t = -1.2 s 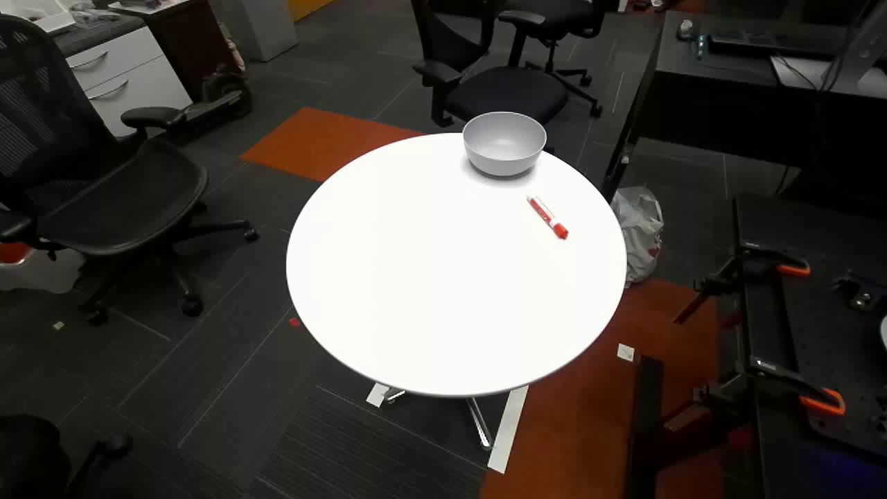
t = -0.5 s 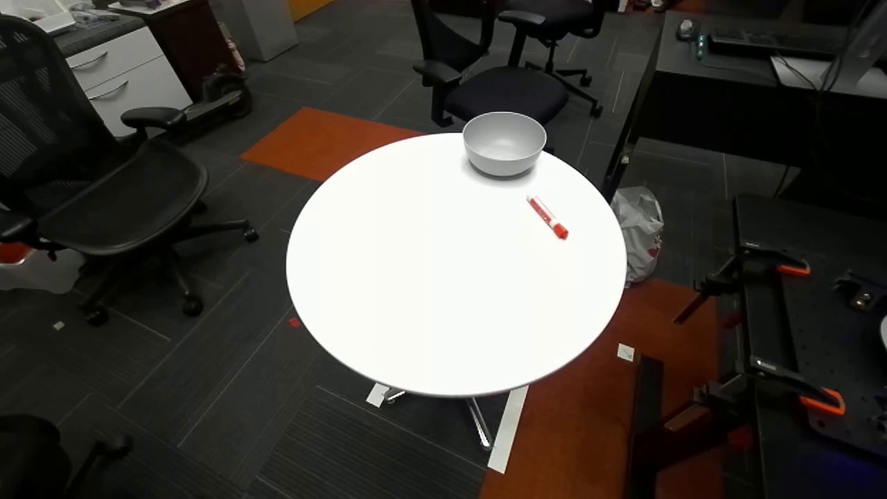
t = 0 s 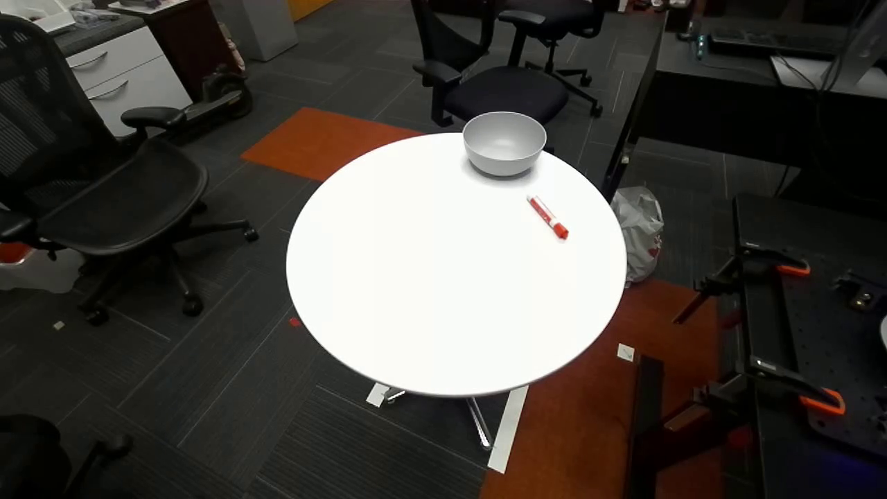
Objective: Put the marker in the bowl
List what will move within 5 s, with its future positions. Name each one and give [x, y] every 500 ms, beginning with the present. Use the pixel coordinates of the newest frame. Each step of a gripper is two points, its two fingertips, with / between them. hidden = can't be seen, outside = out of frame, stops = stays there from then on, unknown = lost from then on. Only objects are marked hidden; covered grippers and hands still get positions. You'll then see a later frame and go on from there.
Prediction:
red and white marker: [547, 216] [547, 216] [547, 216] [547, 216] [547, 216] [548, 216] [546, 214] [536, 190] [528, 129] [521, 103] [510, 121]
gripper: [709, 14]/[676, 28] [651, 99]/[606, 110] [611, 151]/[565, 163] [592, 177]/[548, 190] [576, 189]/[536, 204] [564, 202]/[532, 215] [546, 207]/[536, 211] [529, 184]/[521, 188] [525, 113]/[517, 116] [516, 82]/[507, 84] [513, 100]/[504, 102]

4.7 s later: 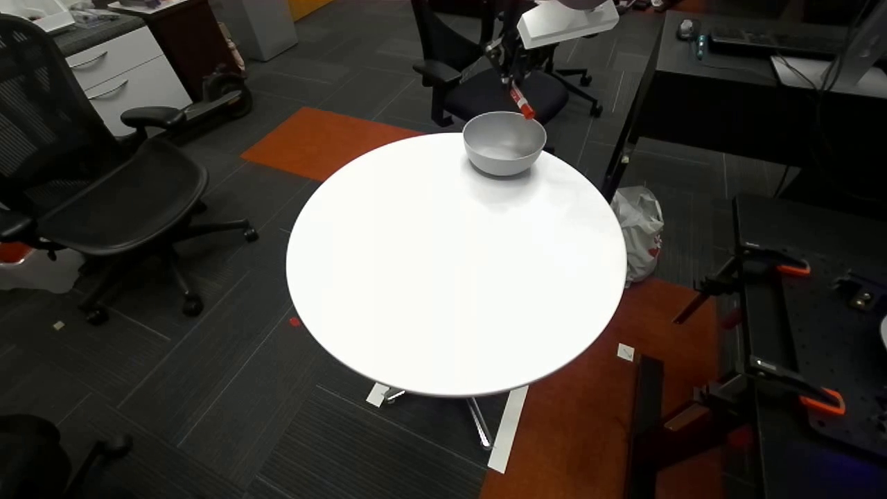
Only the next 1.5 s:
red and white marker: [518, 98] [506, 133] [499, 154] [499, 154]
gripper: [515, 86]/[507, 89] [512, 105]/[503, 108] [516, 107]/[487, 116] [520, 101]/[480, 112]

